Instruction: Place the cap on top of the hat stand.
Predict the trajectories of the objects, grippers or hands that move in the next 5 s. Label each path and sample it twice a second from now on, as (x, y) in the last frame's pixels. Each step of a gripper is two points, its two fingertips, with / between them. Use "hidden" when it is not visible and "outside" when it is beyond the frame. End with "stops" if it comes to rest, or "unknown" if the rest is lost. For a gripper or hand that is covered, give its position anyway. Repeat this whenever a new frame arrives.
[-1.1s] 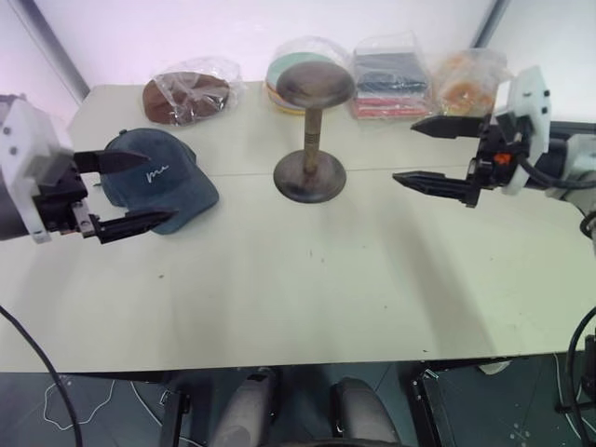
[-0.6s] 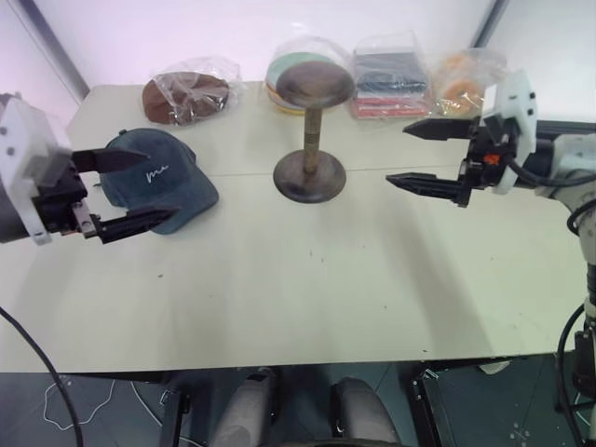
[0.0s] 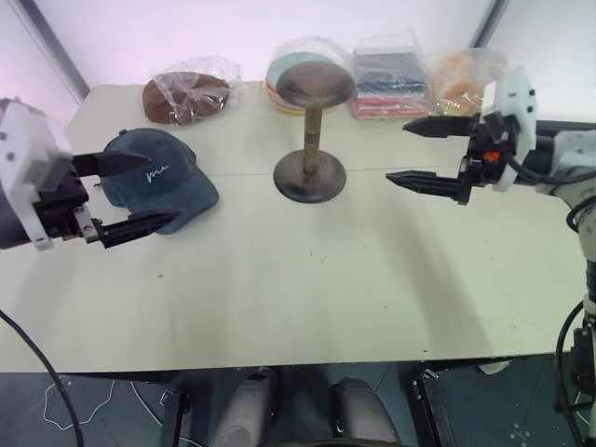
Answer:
blue baseball cap: (158, 179) (158, 179) (158, 179) (158, 179) (158, 179) (155, 180) (161, 179) (166, 177) (167, 174) (169, 164) (183, 128)
left gripper: (152, 160)/(184, 210) (156, 169)/(187, 220) (166, 187)/(204, 231) (174, 202)/(205, 238) (173, 202)/(198, 235) (152, 200)/(182, 230) (148, 200)/(177, 228) (157, 208)/(173, 223) (164, 215)/(168, 218) (164, 202)/(168, 206) (174, 161)/(179, 165)

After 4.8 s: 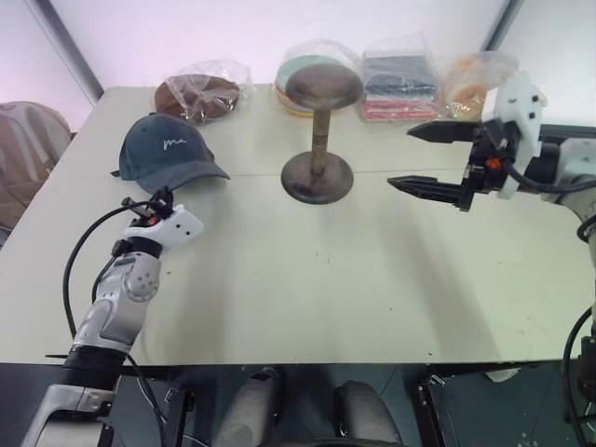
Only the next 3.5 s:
blue baseball cap: (170, 154) (201, 90) (232, 26) (294, 23) (330, 71) (325, 117) (319, 130) (315, 131)
left gripper: (165, 186)/(170, 190) (187, 123)/(192, 127) (210, 59)/(215, 63) (262, 68)/(267, 73) (295, 119)/(299, 125) (292, 171)/(295, 177) (288, 194)/(305, 225) (229, 172)/(252, 207)
right gripper: (406, 133)/(386, 181) (409, 128)/(388, 176) (412, 122)/(390, 171) (424, 121)/(399, 169) (436, 125)/(409, 171) (438, 126)/(411, 172) (439, 126)/(411, 171) (435, 130)/(408, 177)

